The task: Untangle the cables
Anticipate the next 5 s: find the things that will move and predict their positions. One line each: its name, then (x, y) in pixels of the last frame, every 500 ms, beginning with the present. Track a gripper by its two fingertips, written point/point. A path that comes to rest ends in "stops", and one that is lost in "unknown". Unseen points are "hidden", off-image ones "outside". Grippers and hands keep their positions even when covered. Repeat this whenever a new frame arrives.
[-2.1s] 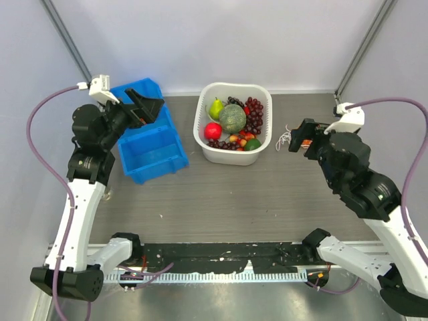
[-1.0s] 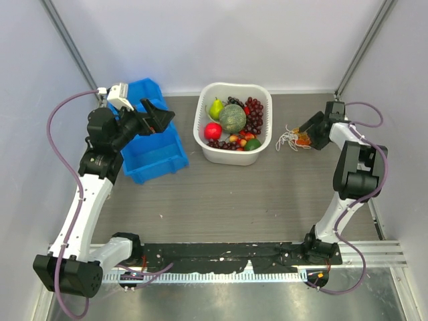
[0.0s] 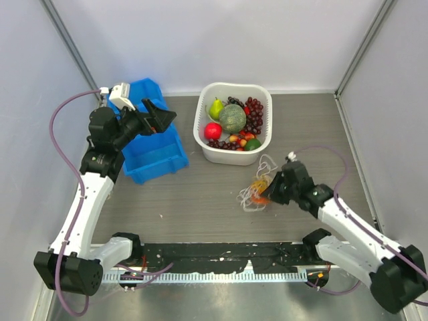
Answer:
yellow cable: (259, 188) (248, 199) (237, 210) (232, 215) (231, 210) (231, 196) (233, 177) (231, 164) (226, 153) (211, 126) (194, 113)
white cable: (263, 171) (249, 184) (235, 197) (229, 202) (228, 200) (225, 198) (222, 195) stops
white cable: (249, 197) (239, 210) (229, 222) (225, 227) (224, 224) (223, 219) (223, 214) stops
white cable: (251, 203) (241, 215) (230, 228) (226, 233) (226, 232) (225, 228) (225, 222) stops
yellow cable: (260, 187) (249, 198) (239, 209) (234, 214) (233, 210) (233, 205) (237, 200) (237, 197) stops
orange cable: (259, 198) (251, 210) (242, 222) (238, 227) (237, 224) (237, 218) (238, 213) stops
robot's left gripper: (157, 115)/(175, 113) (180, 128)/(196, 127) (211, 193)/(225, 197) (218, 203)/(228, 207) (227, 195)/(227, 195) (233, 188)/(233, 188) (235, 160)/(235, 160) (219, 136)/(219, 136) (215, 123)/(215, 124) (184, 79)/(184, 79) (161, 57)/(161, 57)
robot's right gripper: (263, 195)/(263, 195) (233, 216)/(234, 216) (243, 207)/(250, 206) (242, 212)/(248, 211) (239, 211)/(250, 209) (228, 204)/(238, 203) (245, 199)/(252, 200) (245, 191)/(256, 188) (224, 180)/(233, 176) (234, 189)/(239, 188) (244, 184)/(252, 185)

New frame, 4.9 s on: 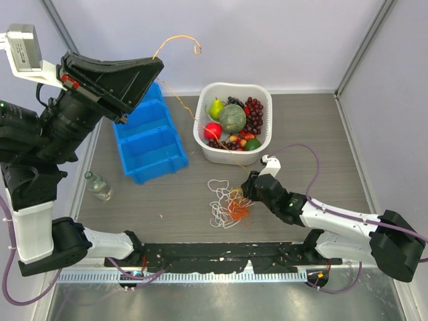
yellow cable: (199, 114) (152, 104) (162, 160) (180, 173) (180, 203) (186, 226) (192, 232) (190, 230) (188, 229) (183, 193) (175, 144)
white cable: (220, 193) (220, 193) (220, 193) (220, 193) (220, 193) (228, 190) (242, 184) (248, 183) stops
white cable: (223, 211) (223, 211) (223, 211) (223, 211) (223, 211) (232, 208) (248, 202) (255, 199) stops
white cable: (225, 219) (225, 219) (225, 219) (225, 219) (225, 219) (234, 215) (251, 209) (258, 207) stops
yellow cable: (237, 196) (239, 195) (239, 195) (239, 195) (238, 197) (247, 193) (262, 182) (268, 178) stops
orange cable: (238, 211) (238, 211) (238, 211) (238, 211) (238, 211) (248, 207) (264, 199) (268, 198) stops
robot's left gripper: (163, 60)/(163, 60) (127, 48)/(127, 48) (168, 108)/(168, 108) (169, 118)/(169, 118) (181, 177)/(181, 177) (190, 211)/(190, 211) (205, 222)/(205, 222) (198, 218)/(215, 222) (200, 225)/(212, 231) (212, 195)/(212, 195) (175, 118)/(175, 118)
robot's right gripper: (243, 185)/(250, 186) (257, 186)/(266, 188) (253, 183)/(263, 184) (254, 185)/(263, 185) (238, 192)/(246, 190) (223, 209)/(224, 208) (257, 191)/(258, 192) stops

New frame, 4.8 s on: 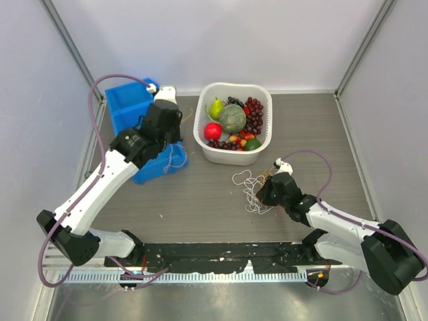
yellow cable: (178, 148) (169, 133) (158, 126) (156, 144) (159, 150) (160, 155) stops
white cable: (248, 183) (248, 183) (248, 183) (248, 183) (248, 183) (248, 183) (248, 183) (247, 183) (242, 184) (240, 184) (232, 183)
white cable: (255, 199) (255, 199) (255, 199) (255, 199) (255, 199) (255, 199) (255, 199) (252, 201) (240, 208) (237, 209) (237, 209)
white cable: (258, 207) (258, 207) (258, 207) (258, 207) (258, 207) (258, 207) (258, 207) (255, 209) (243, 218) (240, 220) (240, 220)
yellow cable: (268, 178) (270, 177) (270, 177) (270, 177) (270, 177) (270, 177) (270, 177) (266, 179) (256, 186) (253, 188) (249, 189)
orange cable: (268, 198) (268, 198) (268, 198) (268, 198) (268, 198) (268, 198) (268, 198) (264, 199) (255, 207) stops
robot's left gripper: (176, 129)/(177, 129) (171, 106)/(171, 106) (166, 105)/(166, 105) (153, 144)/(153, 144) (146, 153)/(158, 151) (150, 146)/(174, 142) (212, 173)/(227, 178) (217, 187)/(233, 191) (211, 180)/(230, 184) (224, 172)/(233, 173) (218, 172)/(218, 172)
robot's right gripper: (258, 194)/(259, 194) (260, 192)/(261, 193) (260, 192)/(261, 192) (260, 191)/(262, 191) (260, 191)/(262, 191) (260, 190)/(262, 191) (271, 185)/(273, 185) (254, 195)/(256, 195) (245, 204)/(247, 204) (250, 200)/(252, 200) (246, 201)/(255, 200)

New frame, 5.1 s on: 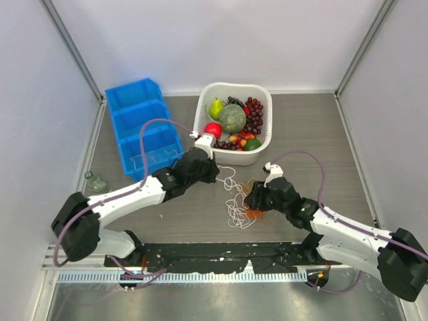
white cable: (231, 183) (235, 176) (233, 165) (212, 150) (223, 137) (221, 138) (215, 139) (214, 140) (213, 140) (210, 143) (167, 120)
white cable: (237, 209) (236, 209) (233, 205) (227, 207) (226, 208) (226, 208) (226, 208) (226, 208) (226, 208) (227, 204) (229, 203)
yellow cable: (249, 189) (247, 188) (237, 177) (219, 169) (223, 167) (220, 165) (217, 166) (217, 165) (227, 172) (250, 180) (266, 181)
orange cable: (253, 209) (253, 207) (245, 201) (234, 199) (232, 199) (233, 199) (232, 199) (232, 199) (232, 198) (234, 197) (235, 196)
robot's left gripper: (218, 170)/(218, 170) (224, 157)/(224, 157) (224, 140)/(224, 140) (206, 109)/(206, 109) (214, 107)/(214, 107) (214, 107)/(214, 107) (207, 104)/(207, 104) (207, 106)/(207, 106) (198, 105)/(198, 105) (192, 105)/(192, 105) (140, 78)/(141, 78)
robot's right gripper: (245, 200)/(254, 199) (231, 179)/(242, 173) (217, 162)/(227, 155) (243, 181)/(247, 181) (225, 173)/(234, 165) (213, 172)/(213, 172) (242, 184)/(245, 183) (213, 169)/(224, 160) (236, 177)/(236, 177) (268, 190)/(268, 190) (278, 189)/(279, 189)

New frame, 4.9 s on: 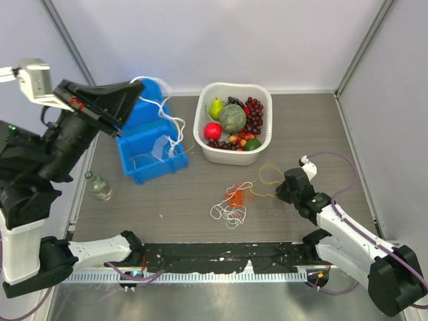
white cable: (165, 120) (184, 121) (154, 126) (163, 108) (136, 115) (142, 123) (146, 128) stops
white cable: (229, 203) (228, 202) (227, 201) (227, 201) (227, 201) (227, 201) (227, 201) (227, 201) (227, 201) (228, 198) (230, 187)
yellow cable: (267, 181) (258, 182) (255, 183) (255, 183) (255, 183) (255, 183) (255, 183) (254, 183) (251, 184) (244, 185) (238, 182)
robot's left gripper: (147, 81)/(148, 81) (155, 73)/(155, 74) (145, 82)/(145, 82) (132, 75)/(132, 75) (123, 89)/(123, 89) (125, 119)/(139, 107) (171, 137)/(185, 131) (217, 193)/(227, 199) (214, 205)/(222, 210) (220, 209)/(220, 210) (229, 173)/(229, 173)
robot's right gripper: (278, 190)/(278, 190) (265, 190)/(270, 191) (259, 189)/(265, 190) (258, 190)/(265, 191) (258, 190)/(265, 191) (258, 191)/(265, 192) (258, 191)/(264, 191) (257, 191)/(263, 192) (242, 195)/(250, 193) (231, 196)/(234, 196) (246, 188)/(246, 188)

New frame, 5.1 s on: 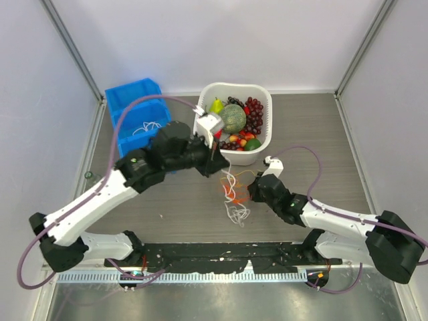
white cable: (231, 186) (217, 136) (235, 157) (234, 159) (235, 160) (234, 160) (234, 157) (229, 149) (220, 118) (212, 118) (193, 99)
white cable: (238, 214) (212, 185) (221, 217) (226, 206) (225, 207) (225, 206) (227, 203) (232, 211) (239, 199) stops
yellow cable: (237, 181) (214, 164) (227, 186) (224, 183) (226, 182) (224, 179) (222, 175) (226, 192) (233, 187) stops
orange cable: (235, 192) (237, 150) (234, 174) (230, 177) (232, 174) (230, 170) (224, 166) (230, 187) (249, 184) stops
robot's left gripper: (229, 164)/(229, 164) (221, 105)/(221, 105) (234, 128)/(234, 128) (236, 133)/(236, 133) (236, 134)/(236, 135) (239, 138)/(239, 139) (239, 127)/(239, 127) (233, 111)/(233, 111) (211, 77)/(211, 77) (194, 60)/(194, 60) (167, 55)/(167, 55)
robot's right gripper: (250, 187)/(250, 187) (265, 190)/(265, 190) (245, 173)/(257, 169) (229, 148)/(238, 140) (239, 147)/(249, 139) (234, 141)/(241, 134) (223, 160)/(226, 158) (240, 189)/(241, 189) (267, 187)/(267, 187) (275, 188)/(275, 188) (266, 188)/(266, 188)

